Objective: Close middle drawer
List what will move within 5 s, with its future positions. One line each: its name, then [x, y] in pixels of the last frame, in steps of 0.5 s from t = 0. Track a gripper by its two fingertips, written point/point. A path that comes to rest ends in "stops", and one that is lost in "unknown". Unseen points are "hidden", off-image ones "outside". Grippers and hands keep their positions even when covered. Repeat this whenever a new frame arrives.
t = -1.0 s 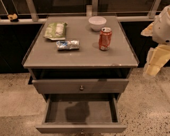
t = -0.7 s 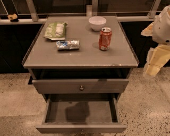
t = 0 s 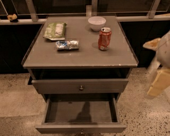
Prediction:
robot gripper: [143, 46]/[148, 97] [142, 69]/[144, 122] [141, 86]/[140, 133] [143, 96]/[139, 135] [146, 105]/[143, 135] [150, 113]/[146, 135] [150, 121]/[145, 135] [146, 126]/[141, 135] [139, 128]/[134, 135] [138, 129]/[133, 135] outside

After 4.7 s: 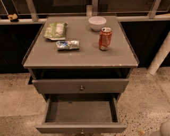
gray wooden drawer with metal knob: [81, 115] [81, 115] [81, 115] [81, 115] [81, 115] [81, 114] [81, 111] [82, 107] [82, 104] [82, 101] [82, 97]
robot gripper: [138, 130]/[133, 135] outside outside outside outside [124, 130]/[122, 135] [121, 126]/[120, 135] [119, 120]/[119, 135] [117, 116]/[117, 135] [116, 112]/[116, 134] [115, 105]/[114, 127]

